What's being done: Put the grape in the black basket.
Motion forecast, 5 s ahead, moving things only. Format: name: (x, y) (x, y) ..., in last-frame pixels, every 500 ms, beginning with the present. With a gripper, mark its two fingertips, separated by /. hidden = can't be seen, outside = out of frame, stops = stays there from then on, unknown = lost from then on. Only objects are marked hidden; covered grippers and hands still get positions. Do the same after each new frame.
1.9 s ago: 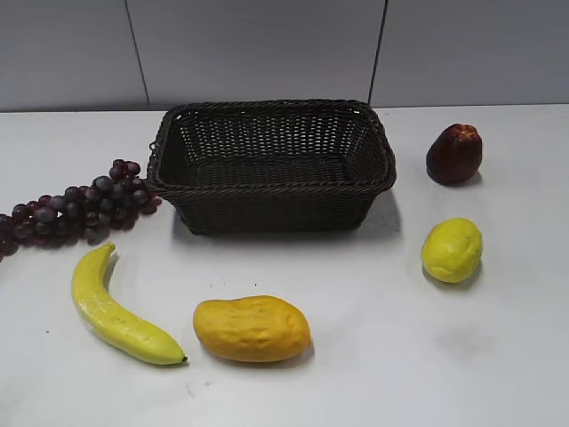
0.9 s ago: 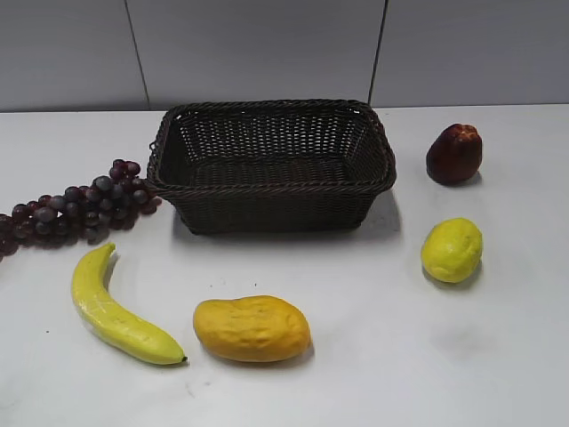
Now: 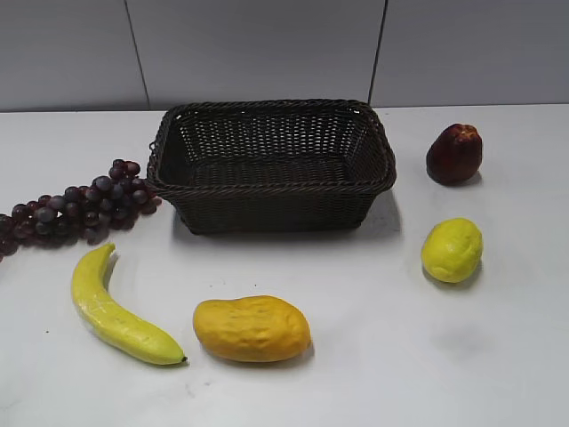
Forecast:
bunch of purple grapes: (78, 209) (78, 209) (78, 209) (78, 209) (78, 209) (79, 209) (81, 209) (64, 153) (32, 37) (143, 12) (216, 59)
robot's left gripper: outside outside outside (41, 168)/(61, 202) (76, 175)/(96, 208) (90, 199)/(108, 229) (94, 209)/(103, 223) (63, 148)/(71, 164) (42, 1)/(55, 19) outside (277, 1)/(285, 24)

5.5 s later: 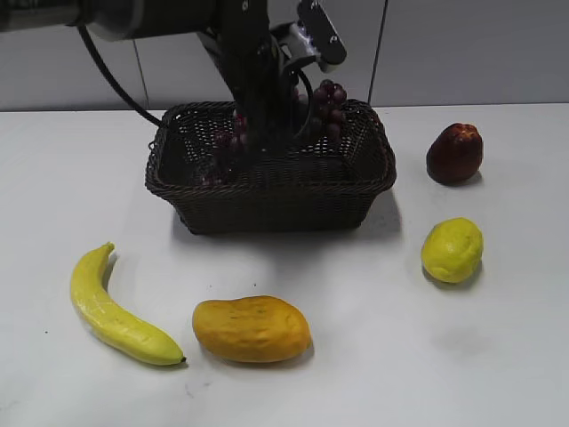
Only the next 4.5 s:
bunch of purple grapes: (272, 133) (268, 158) (266, 173) stops
robot's left gripper: (283, 121)/(287, 139) (275, 147)/(283, 172) (276, 115)/(292, 149) (102, 20)/(140, 41) outside outside outside outside stops

